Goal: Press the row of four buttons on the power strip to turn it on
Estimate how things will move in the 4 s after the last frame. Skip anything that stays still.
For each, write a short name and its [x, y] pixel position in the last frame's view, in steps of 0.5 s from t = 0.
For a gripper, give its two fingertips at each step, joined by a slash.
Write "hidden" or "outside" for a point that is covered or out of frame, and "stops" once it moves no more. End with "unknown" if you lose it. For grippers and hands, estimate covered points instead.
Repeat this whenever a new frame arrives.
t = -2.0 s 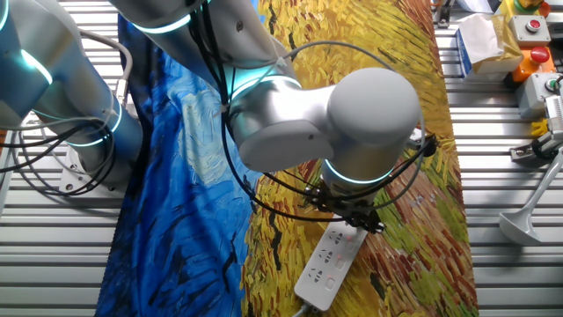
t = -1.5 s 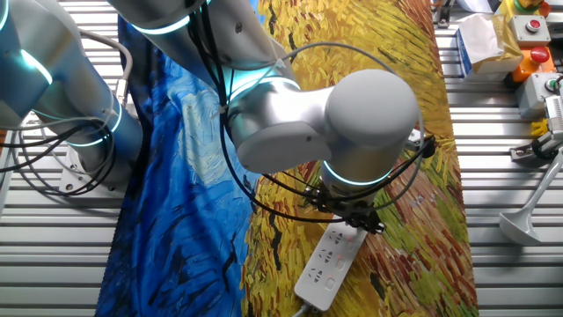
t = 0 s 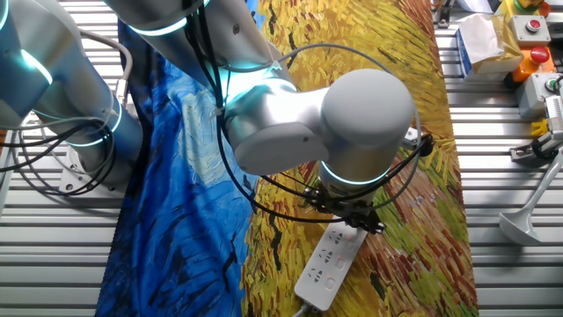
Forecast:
black robot gripper: [360, 224]/[364, 225] [359, 224]/[363, 226] [359, 225]/[363, 226] [359, 225]/[363, 226] [355, 225]/[359, 227] [350, 227]/[354, 228] [347, 226]/[351, 228] [353, 218]/[357, 219] [367, 195]/[372, 196]

